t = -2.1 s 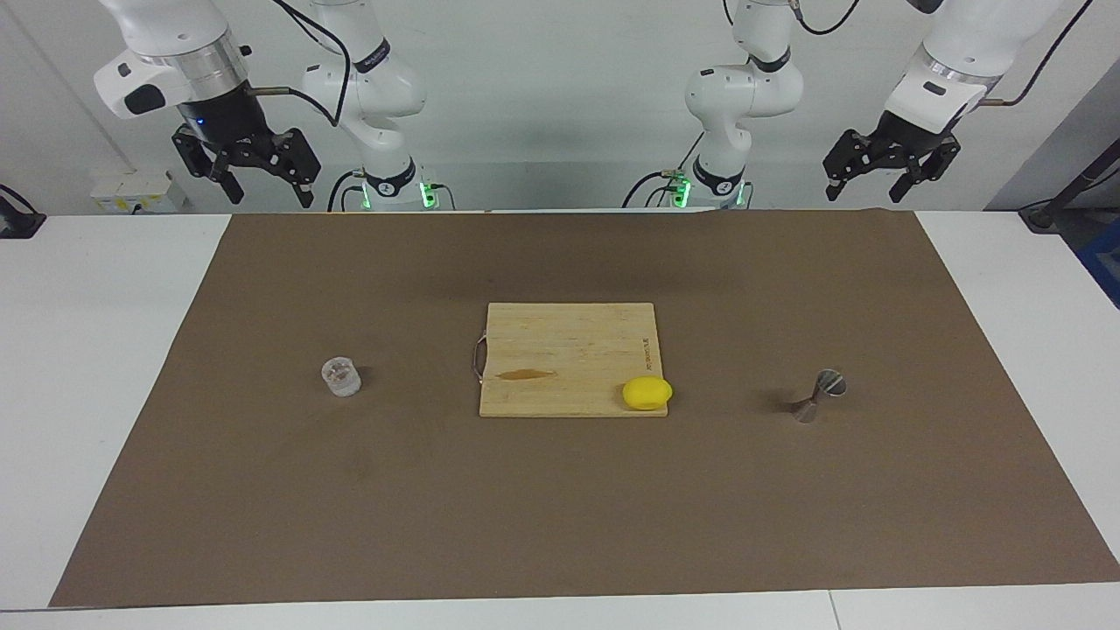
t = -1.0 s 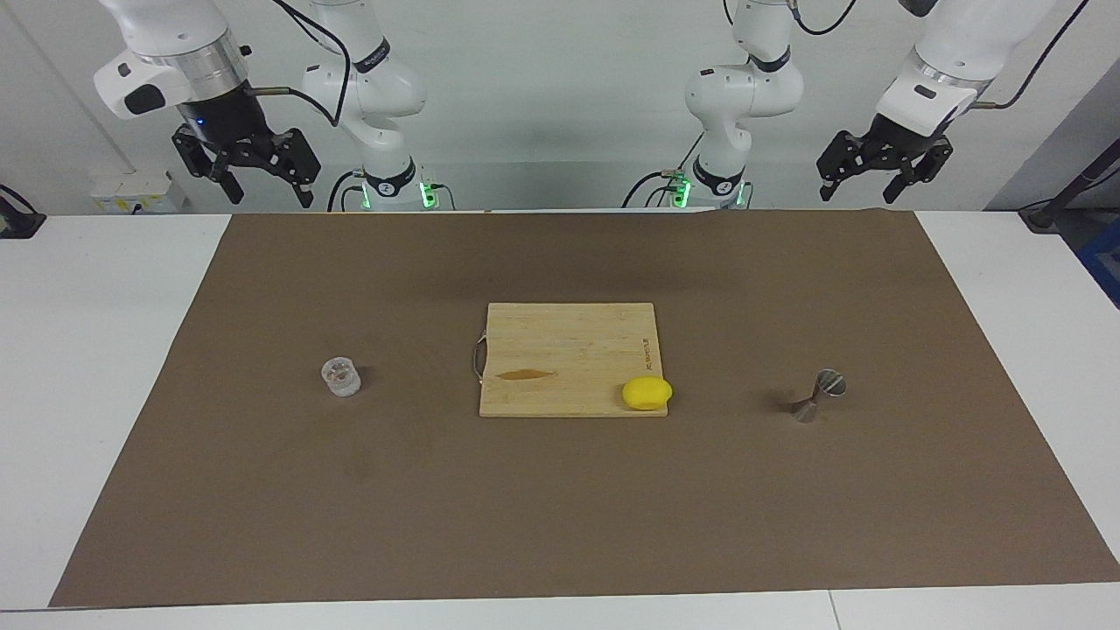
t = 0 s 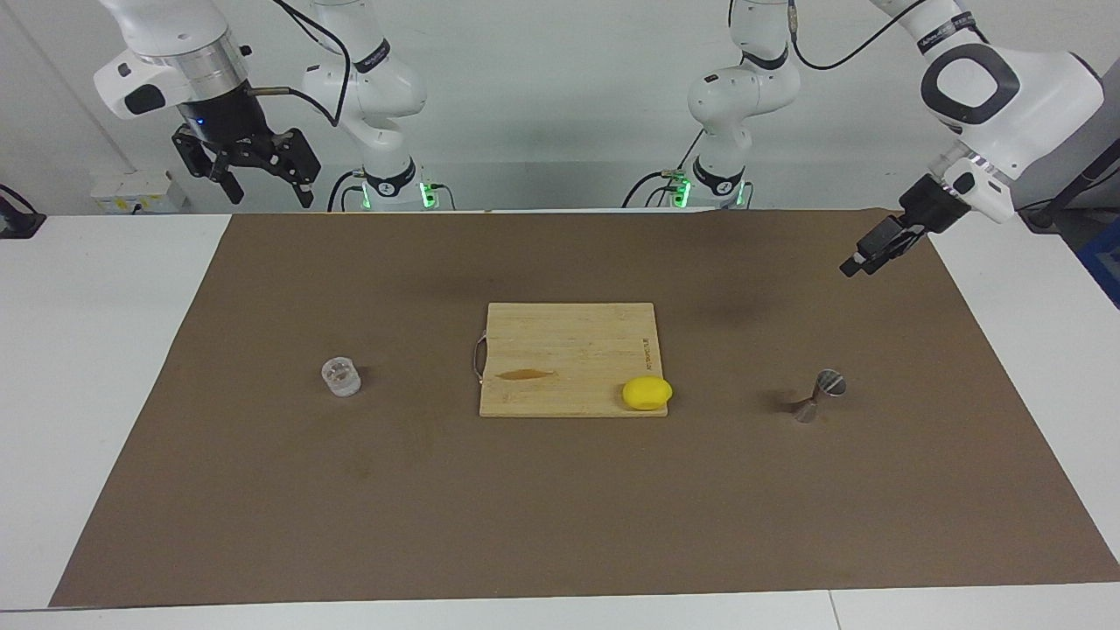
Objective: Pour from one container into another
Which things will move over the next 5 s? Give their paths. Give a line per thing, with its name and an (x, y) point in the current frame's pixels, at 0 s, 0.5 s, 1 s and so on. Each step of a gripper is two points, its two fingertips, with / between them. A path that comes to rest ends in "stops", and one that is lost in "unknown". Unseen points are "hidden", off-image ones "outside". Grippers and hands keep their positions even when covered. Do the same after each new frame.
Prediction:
robot's left gripper: (844, 274)/(863, 272) (865, 323)/(845, 313) (884, 352)/(842, 338) (888, 366)/(833, 342) (873, 379)/(822, 355) (855, 384)/(805, 358) (842, 391)/(794, 367) (853, 393)/(806, 372) (852, 396)/(809, 377) stops

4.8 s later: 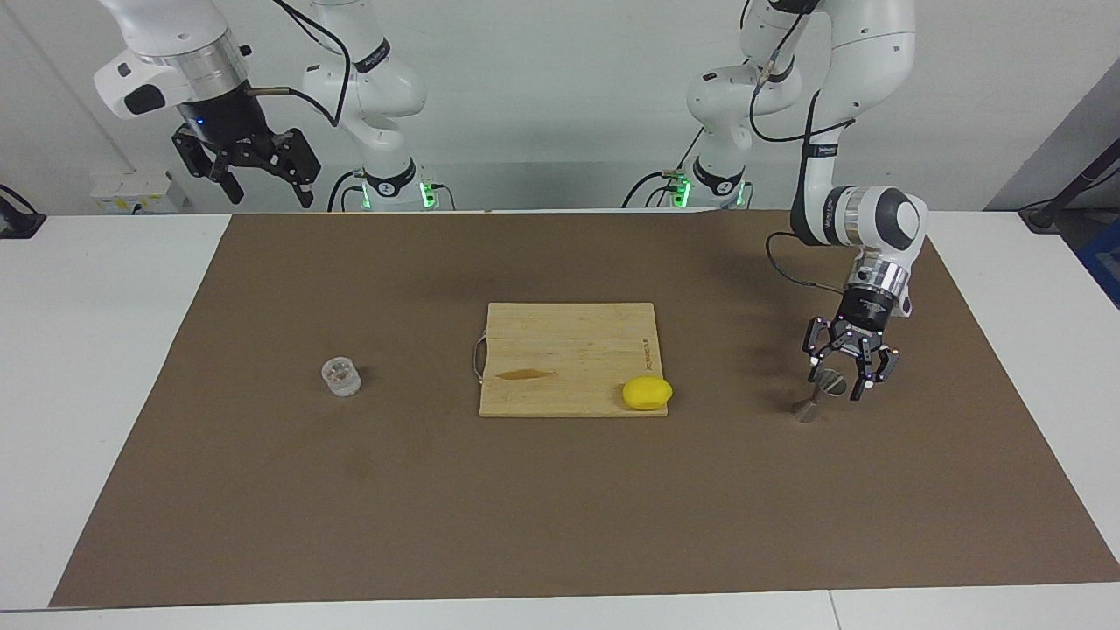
metal jigger: (819, 396) (819, 397) (820, 398) (783, 397) (695, 376) (595, 348) (546, 346) (533, 347) stops
robot's left gripper: (852, 400)/(812, 382) (850, 400)/(812, 384) (844, 400)/(816, 388) (818, 403)/(789, 387) (714, 376)/(689, 354) (605, 349)/(585, 327) (545, 349)/(530, 325) (527, 350)/(514, 326) (527, 355)/(515, 332) (532, 360)/(515, 329) (531, 356)/(509, 314)
robot's right gripper: (241, 200)/(306, 204) (241, 200)/(306, 204) (241, 200)/(306, 204) (241, 200)/(306, 204) (242, 199)/(307, 203) (226, 197)/(290, 203) (251, 243)/(302, 259) (258, 324)/(281, 357) (290, 348)/(282, 393) (317, 359)/(303, 401) (342, 363)/(328, 404)

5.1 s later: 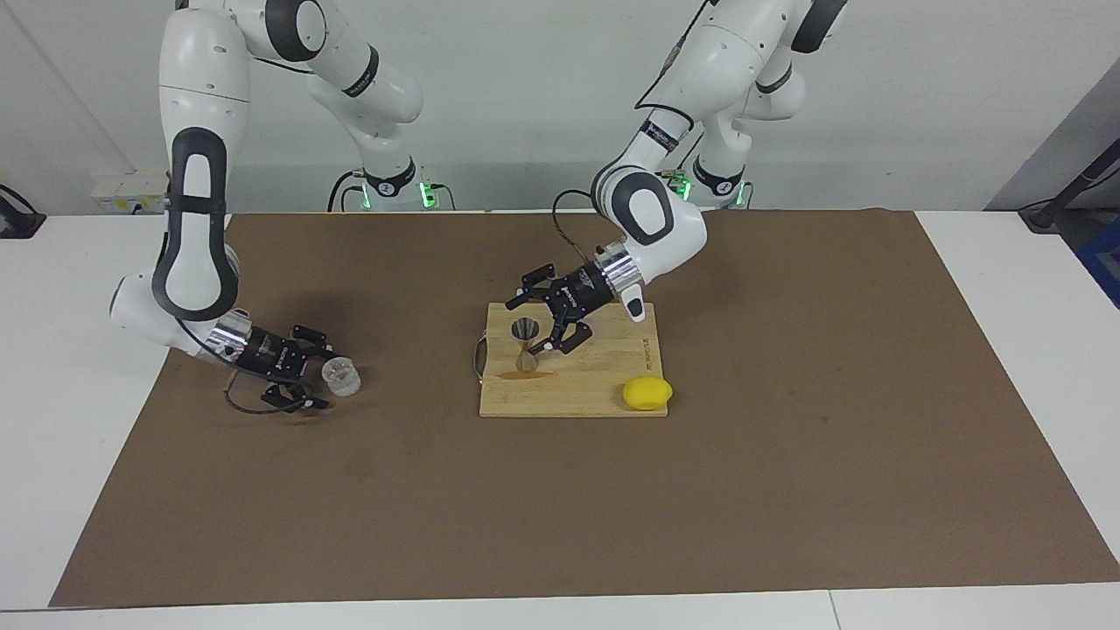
small clear glass: (341, 376) (341, 376) (344, 377) (376, 363) (426, 343) (466, 342) (494, 339) stops
robot's left gripper: (528, 352)/(507, 310) (554, 335)/(528, 296) (663, 378)/(633, 347) (743, 396)/(731, 373) (763, 378)/(785, 356) (805, 323)/(851, 315) (820, 248)/(876, 245) (844, 220)/(901, 217) (847, 204)/(905, 202) stops
robot's right gripper: (343, 363)/(329, 404) (356, 365)/(343, 405) (355, 376)/(348, 398) (391, 360)/(385, 384) (432, 344)/(432, 369) (470, 347)/(470, 371) (491, 340)/(494, 363) (496, 337)/(501, 360) stops

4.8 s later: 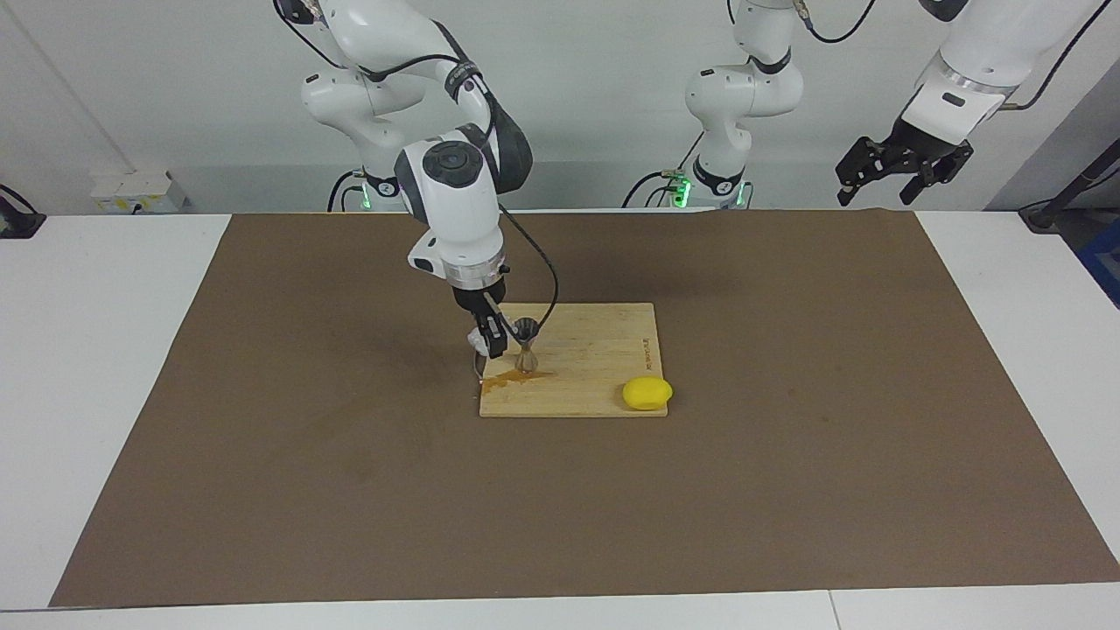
small clear glass: (492, 336) (496, 331) (481, 335) (442, 345) (381, 362) (357, 373) stops
robot's right gripper: (486, 335)/(495, 356) (494, 330)/(502, 350) (486, 333)/(492, 355) (449, 346)/(449, 370) (386, 360)/(381, 384) (372, 369)/(367, 393) (373, 368)/(369, 391) (361, 361)/(353, 399) (317, 351)/(310, 390) (312, 328)/(327, 360) (309, 328)/(353, 342)

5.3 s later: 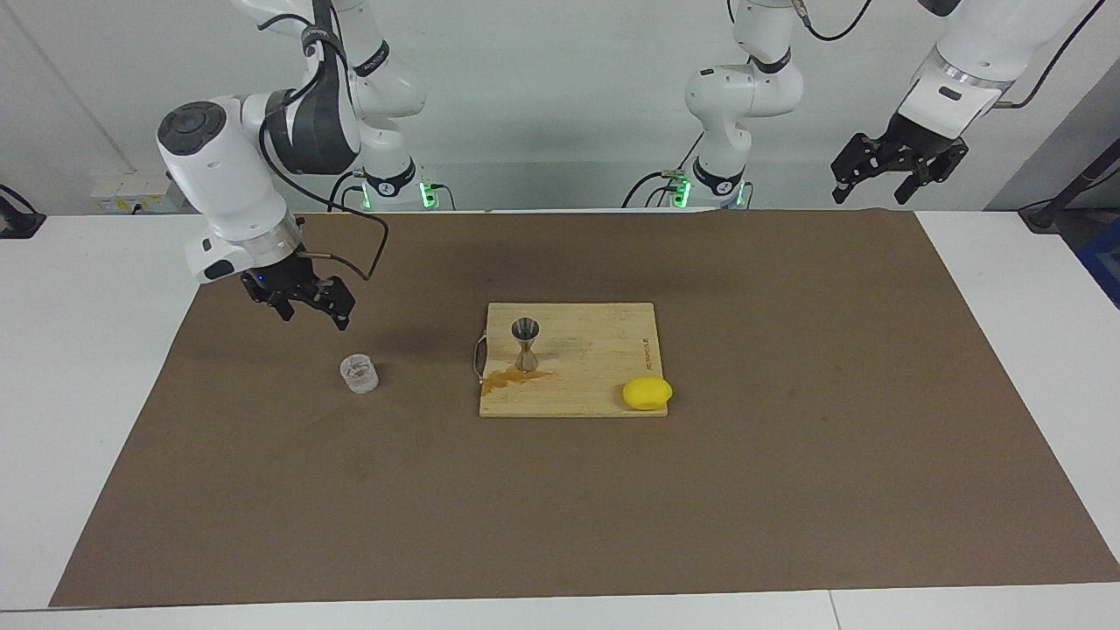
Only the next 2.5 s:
robot's right gripper: (292, 317)/(343, 326) (250, 283)/(310, 289) (273, 251)/(337, 254) (272, 253)/(334, 256) (267, 251)/(329, 256) (264, 249)/(325, 257)

